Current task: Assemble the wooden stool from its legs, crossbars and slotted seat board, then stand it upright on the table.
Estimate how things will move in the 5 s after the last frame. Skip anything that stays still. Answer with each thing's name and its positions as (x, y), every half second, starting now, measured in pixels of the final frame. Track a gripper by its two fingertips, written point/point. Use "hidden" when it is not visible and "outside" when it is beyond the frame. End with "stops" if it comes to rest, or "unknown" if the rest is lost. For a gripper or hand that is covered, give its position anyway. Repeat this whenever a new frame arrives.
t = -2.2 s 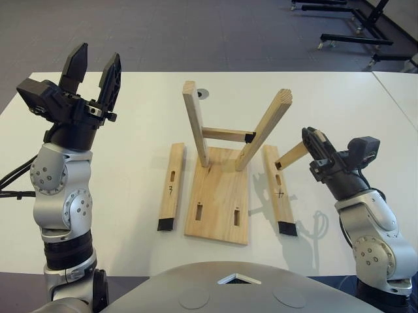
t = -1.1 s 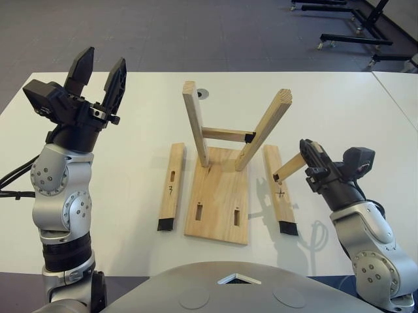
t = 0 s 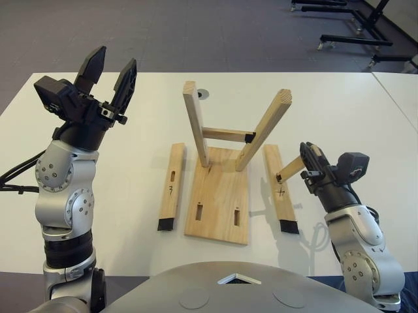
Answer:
short wooden crossbar: (298, 164) (307, 169) (302, 168) (302, 158) (302, 148) (301, 142) (300, 140) (298, 135) (293, 133) stops
wooden leg marked 4: (281, 188) (289, 192) (291, 190) (290, 179) (289, 169) (289, 162) (289, 161) (286, 155) stops
left gripper: (104, 46)/(135, 59) (106, 46)/(137, 59) (110, 48)/(140, 62) (113, 49)/(143, 63) (116, 51)/(145, 64) (119, 52)/(148, 66) (123, 53)/(151, 66) (124, 53)/(153, 67) (125, 55)/(153, 68) (126, 53)/(154, 67) (129, 49)/(156, 64)
right gripper: (302, 143)/(310, 142) (312, 147)/(320, 147) (304, 147)/(312, 146) (296, 144)/(311, 144) (289, 142)/(311, 142) (284, 126)/(311, 124) (283, 116)/(310, 112) (294, 82)/(323, 81) (317, 33)/(351, 33) (315, 91)/(336, 82) (296, 69)/(320, 56)

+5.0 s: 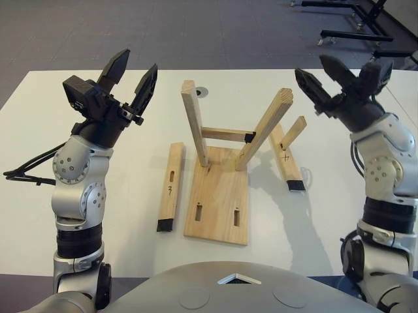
short wooden crossbar: (293, 133) (292, 130) (286, 138) (271, 151) (269, 151) hidden hidden hidden (201, 4) stops
wooden leg marked 4: (285, 154) (284, 150) (299, 144) (295, 146) (295, 133) (301, 67) (307, 2) (281, 2) (268, 3) stops
left gripper: (129, 49)/(156, 64) (134, 51)/(161, 66) (143, 54)/(168, 69) (138, 55)/(164, 70) (132, 53)/(159, 68) (148, 33)/(175, 53) (165, 14)/(191, 38) (172, 10)/(198, 36) (173, 0)/(199, 27) (167, 0)/(195, 23) (163, 0)/(193, 17)
right gripper: (296, 69)/(320, 56) (277, 87)/(302, 74) (267, 94)/(290, 86) (306, 95)/(330, 87) (296, 154)/(314, 148) (291, 77)/(309, 74) (286, 0)/(304, 0) (262, 3)/(280, 0) (258, 9)/(278, 0) stops

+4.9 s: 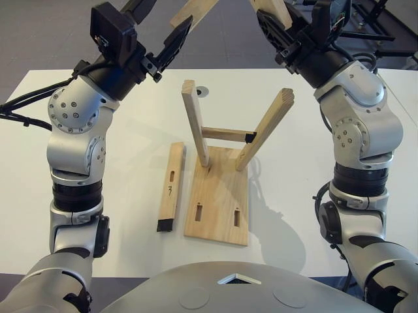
short wooden crossbar: (201, 3) (201, 4) (202, 6) (203, 7) (205, 8) (205, 10) (206, 12) (206, 13) (209, 9) hidden hidden
wooden leg marked 4: (267, 3) (266, 4) (265, 4) (265, 4) (265, 4) (263, 4) (261, 4) (261, 4) (264, 4) hidden (340, 10)
left gripper: (163, 0)/(192, 16) (167, 0)/(195, 21) (171, 0)/(197, 26) (172, 0)/(198, 29) (172, 1)/(198, 30) (172, 2)/(198, 31) (173, 2)/(199, 32) (173, 2)/(199, 32) (180, 14)/(204, 44) (116, 3)/(151, 13) (114, 0)/(134, 27)
right gripper: (257, 10)/(277, 0) (257, 12)/(277, 1) (257, 13)/(276, 2) (259, 15)/(278, 4) (261, 16)/(280, 5) (261, 20)/(281, 8) (262, 23)/(282, 11) (263, 24)/(282, 12) (264, 22)/(283, 10) (309, 4)/(328, 2) (347, 19)/(334, 13)

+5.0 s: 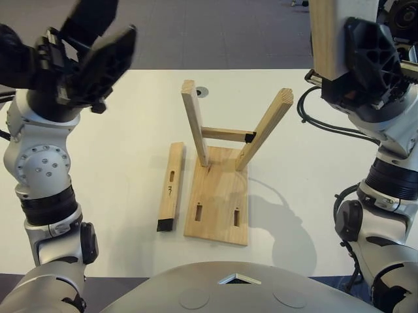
short wooden crossbar: hidden (336, 77) (327, 103) (311, 117) (291, 123) (291, 125) (291, 127) (286, 130) (282, 137) (256, 141) (231, 159)
wooden leg marked 4: (340, 10) (199, 55) (187, 78) (180, 96) (178, 112) (172, 112) (167, 113) (160, 110) (162, 111) (159, 116) (153, 137)
left gripper: (114, 0)/(134, 27) (152, 27)/(177, 68) (144, 54)/(165, 84) (157, 64)/(165, 92) (185, 62)/(174, 93) (194, 74)/(179, 114) (202, 87)/(184, 134) (198, 85)/(182, 124) (199, 84)/(185, 120) (193, 95)/(186, 126) (182, 119)/(180, 148)
right gripper: (347, 19)/(334, 13) (266, 134)/(274, 124) (255, 149)/(263, 140) (248, 158)/(256, 150) (242, 163)/(251, 155) (241, 163)/(249, 154) (239, 162)/(248, 154) (235, 161)/(244, 152) (237, 158)/(241, 141) (289, 117)/(265, 104) (330, 89)/(293, 79)

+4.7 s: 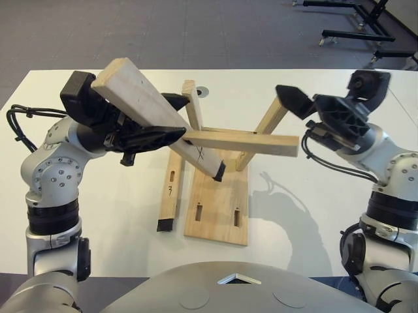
short wooden crossbar: (243, 142) (223, 170) (224, 168) (227, 180) (226, 189) (226, 193) (230, 198) (232, 204) (233, 210) stops
wooden leg marked 4: (157, 118) (150, 149) (148, 148) (163, 166) (172, 179) (175, 183) (179, 187) (180, 194) (180, 203) stops
left gripper: (189, 100)/(186, 130) (178, 132)/(176, 160) (177, 131)/(176, 158) (186, 149)/(189, 173) (190, 162)/(195, 185) (193, 167)/(197, 190) (198, 171)/(202, 198) (191, 175)/(198, 211) (166, 180)/(173, 216) (147, 179)/(160, 201) (151, 185)/(164, 198)
right gripper: (315, 96)/(277, 87) (341, 84)/(303, 74) (338, 107)/(302, 98) (344, 111)/(308, 103) (342, 109)/(308, 102) (336, 109)/(303, 102) (330, 112)/(298, 104) (329, 111)/(297, 105) (325, 110)/(297, 104) (310, 117)/(290, 108) (295, 130)/(278, 119)

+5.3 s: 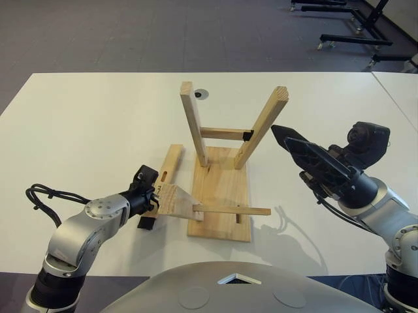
short wooden crossbar: (233, 210) (233, 210) (233, 210) (234, 209) (236, 208) (236, 207) (236, 207) (235, 206) (227, 204) (218, 202) (213, 201)
wooden leg marked 4: (180, 203) (180, 203) (180, 203) (181, 204) (183, 205) (184, 205) (184, 205) (184, 204) (175, 202) (166, 201) (161, 200)
wooden leg marked 3: (161, 186) (146, 177) (126, 130) (190, 58) (252, 68) (297, 71) (315, 108) (300, 171) (298, 168) (295, 166) (295, 149)
slotted seat board with two legs and crossbar attached: (224, 169) (224, 169) (224, 169) (223, 167) (222, 166) (222, 166) (222, 166) (222, 166) (216, 164) (209, 163) (205, 162)
left gripper: (153, 188)/(167, 196) (138, 177)/(154, 181) (116, 135)/(135, 138) (165, 77)/(182, 91) (216, 90)/(229, 112) (202, 91)/(213, 115) (176, 94)/(186, 119) (153, 104)/(161, 128) (152, 115)/(162, 136) (151, 126)/(163, 145) (146, 128)/(160, 145)
right gripper: (285, 138)/(272, 126) (300, 125)/(285, 113) (328, 96)/(306, 86) (293, 53)/(271, 37) (253, 44)/(239, 27) (304, 41)/(290, 23) (319, 90)/(309, 69) (292, 171)/(289, 149) (293, 168)/(291, 148) (293, 164)/(293, 147) (295, 151)/(295, 129)

